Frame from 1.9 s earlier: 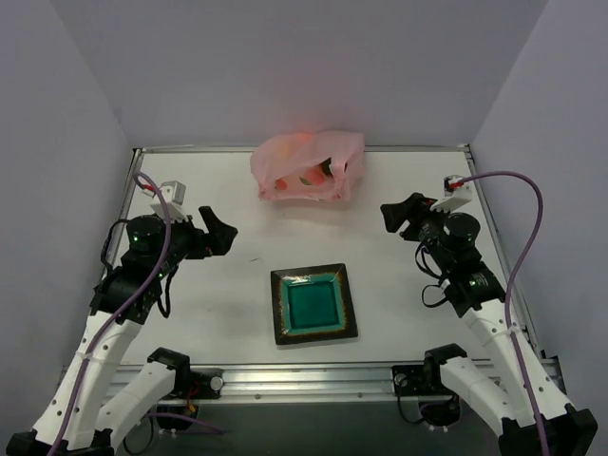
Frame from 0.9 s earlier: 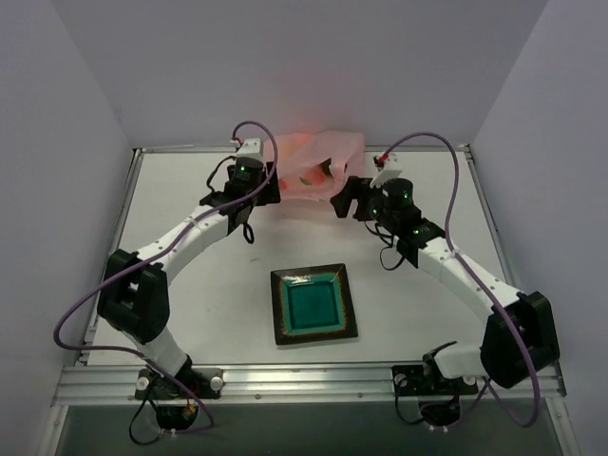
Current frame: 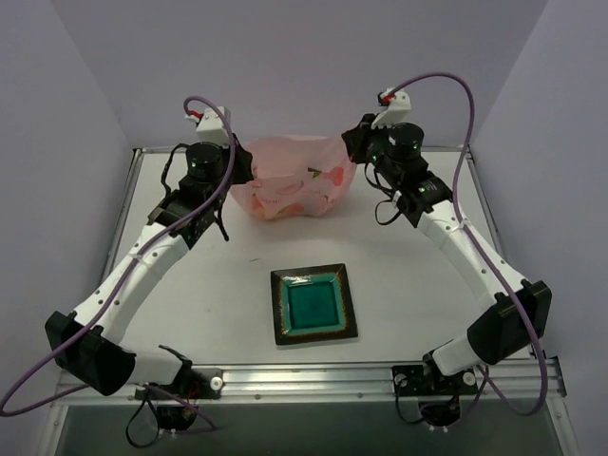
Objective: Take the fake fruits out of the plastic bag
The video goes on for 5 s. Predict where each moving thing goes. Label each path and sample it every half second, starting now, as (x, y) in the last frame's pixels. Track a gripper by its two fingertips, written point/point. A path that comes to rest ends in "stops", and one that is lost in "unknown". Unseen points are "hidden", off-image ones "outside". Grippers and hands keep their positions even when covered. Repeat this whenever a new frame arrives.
pink plastic bag: (295, 177) (306, 206) (307, 201) (308, 196) (312, 194) (316, 194) (317, 194) (317, 193) (316, 191) (316, 191) (311, 187)
red fruit bunch with leaves: hidden hidden hidden (307, 199) (310, 192) (311, 193) (311, 194) (312, 195) (313, 194) (313, 191) (308, 175)
robot's left gripper: (250, 155)/(250, 155) (241, 166)/(241, 166) (243, 144)/(243, 144) (249, 203)/(249, 203) (260, 193)/(260, 193) (264, 210)/(264, 210) (269, 213)/(269, 213) (277, 213)/(277, 213) stops
robot's right gripper: (345, 133)/(345, 133) (359, 141)/(359, 141) (365, 106)/(365, 106) (360, 191)/(360, 191) (364, 156)/(393, 161) (315, 193)/(315, 193) (314, 196)/(327, 195) (311, 186)/(322, 185) (307, 181)/(320, 180) (313, 185)/(314, 185) (308, 159)/(308, 159)

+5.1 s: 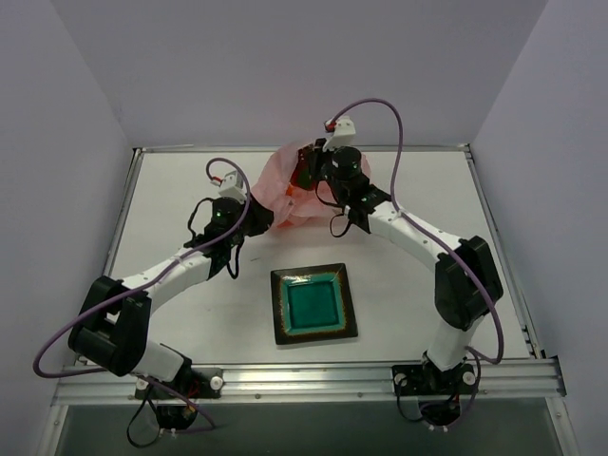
pink plastic bag: (311, 186) (321, 188) (318, 192) (318, 192) (320, 193) (320, 193) (320, 193) (319, 194) (317, 199) (305, 210) (297, 209)
red fruit bunch with leaves: (308, 173) (309, 197) (312, 194) (300, 247) (300, 276) (317, 287) (323, 300) (321, 304) stops
robot's left gripper: (275, 214)/(275, 214) (274, 204)/(274, 204) (271, 204)/(271, 204) (269, 207)/(269, 207) (269, 207)/(269, 207) (269, 206)/(269, 206) (269, 207)/(269, 207) (265, 215)/(265, 215) (257, 224)/(257, 224) (243, 241)/(243, 241) (244, 244)/(244, 244)
robot's right gripper: (308, 154)/(308, 154) (314, 188)/(314, 188) (331, 184)/(331, 184) (314, 242)/(315, 242) (309, 273)/(309, 273) (336, 276)/(336, 276) (333, 301)/(337, 300) (324, 274)/(343, 269) (306, 226)/(306, 226) (278, 232)/(278, 232) (271, 193)/(281, 192)

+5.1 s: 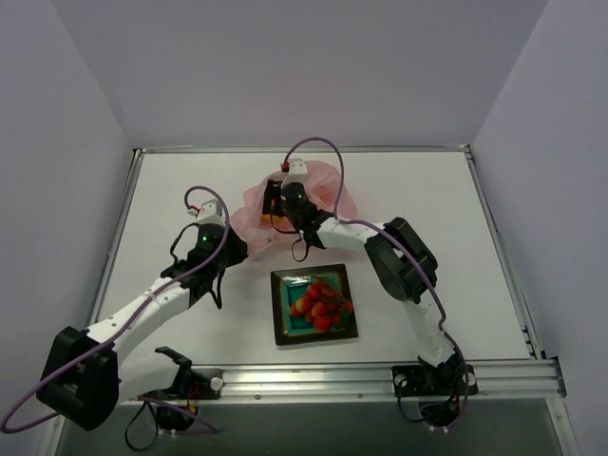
pink plastic bag: (295, 207) (291, 210) (294, 208) (301, 208) (303, 215) (305, 219) (303, 215) (304, 217) (308, 222) (313, 210) (318, 205)
robot's left gripper: (244, 244)/(244, 244) (245, 243)/(245, 243) (246, 237)/(246, 237) (240, 211)/(245, 209) (220, 219)/(252, 214) (253, 213)/(283, 213) (262, 215)/(262, 215) (251, 205)/(251, 205) (258, 240)/(258, 240) (274, 223)/(279, 223) (275, 233)/(298, 233)
robot's right gripper: (264, 197)/(282, 196) (260, 217)/(285, 215) (265, 205)/(273, 203) (276, 210)/(286, 208) (277, 217)/(288, 213) (280, 218)/(290, 214) (285, 221)/(296, 218) (292, 228)/(303, 225) (297, 232)/(310, 228) (299, 213)/(300, 213) (297, 204)/(298, 204)

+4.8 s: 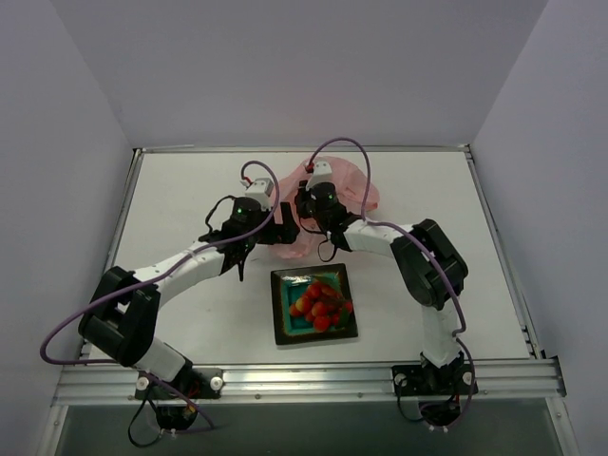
pink plastic bag: (319, 202) (314, 211) (312, 208) (298, 204) (277, 201) (269, 204) (268, 201) (267, 201) (268, 201) (279, 205) (273, 209)
yellow mango: hidden (297, 208) (291, 210) (284, 215) (268, 209) (254, 201) (238, 188) (238, 188) (236, 187) hidden (301, 239)
robot's left gripper: (271, 228)/(298, 229) (284, 238)/(284, 238) (274, 226)/(274, 226) (268, 235)/(268, 235) (266, 236)/(266, 236) (256, 233)/(256, 233) (218, 211)/(242, 203) (197, 221)/(211, 205) (216, 204)/(216, 204) (241, 153)/(241, 153) (245, 173)/(245, 173)
robot's right gripper: (295, 199)/(295, 199) (299, 198)/(299, 198) (300, 208)/(300, 208) (283, 204)/(298, 202) (255, 212)/(275, 205) (281, 216)/(281, 216) (287, 204)/(288, 204) (285, 208)/(285, 208) (284, 209)/(286, 209) (287, 213)/(289, 212) (286, 212)/(294, 211)

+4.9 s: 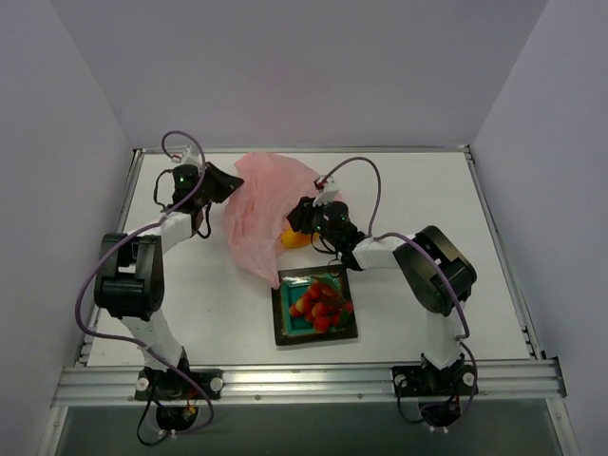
pink plastic bag: (273, 209) (275, 209) (269, 208) (268, 200) (266, 200) (272, 197) stops
yellow mango: (299, 237) (312, 247) (313, 245) (315, 244) (308, 236) (289, 277) (287, 303) (286, 318) stops
robot's left gripper: (242, 179)/(242, 179) (216, 201)/(236, 185) (221, 219)/(252, 211) (243, 261)/(275, 261) (256, 267)/(266, 267) (261, 252)/(261, 252) (260, 246)/(260, 246) (261, 249)/(261, 249) (269, 240)/(269, 240) (273, 226)/(273, 226) (276, 225)/(276, 225)
robot's right gripper: (286, 213)/(293, 212) (290, 217)/(302, 215) (295, 225)/(315, 215) (302, 250)/(320, 241) (299, 237)/(314, 229) (274, 298)/(291, 286) (275, 326)/(291, 315) (271, 322)/(295, 305) (303, 246)/(303, 246) (291, 228)/(292, 227) (269, 199)/(294, 196)

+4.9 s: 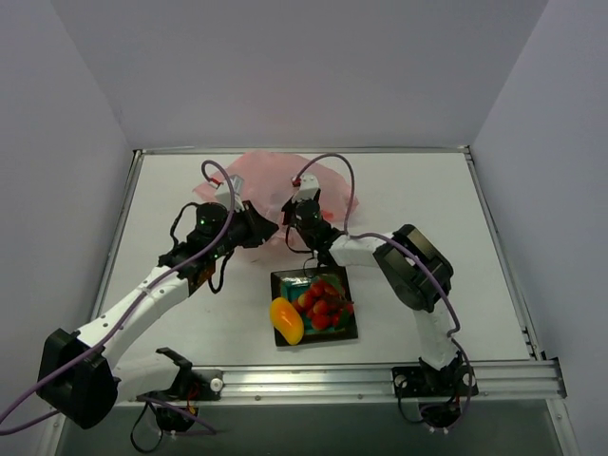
pink plastic bag: (276, 196) (272, 197) (270, 194) (272, 191) (276, 184) (276, 180) (275, 176) (275, 176) (275, 176) (275, 177) (274, 182)
round orange fruit: hidden hidden hidden hidden (293, 216) (290, 246) (287, 277) (289, 278) (290, 281) stops
robot's left gripper: (277, 224)/(277, 224) (274, 232)/(274, 232) (268, 239)/(268, 239) (267, 238)/(267, 238) (272, 229)/(272, 229) (270, 217)/(270, 217) (269, 214)/(269, 214) (270, 212)/(270, 212) (270, 211)/(270, 211) (271, 213)/(271, 213) (236, 220)/(263, 213)
robot's right gripper: (270, 204)/(293, 201) (267, 189)/(295, 190) (276, 172)/(293, 176) (291, 190)/(308, 192) (281, 219)/(299, 217) (291, 257)/(311, 250) (276, 284)/(296, 272) (278, 286)/(298, 274) (278, 281)/(304, 268) (313, 247)/(313, 247) (387, 223)/(423, 230)

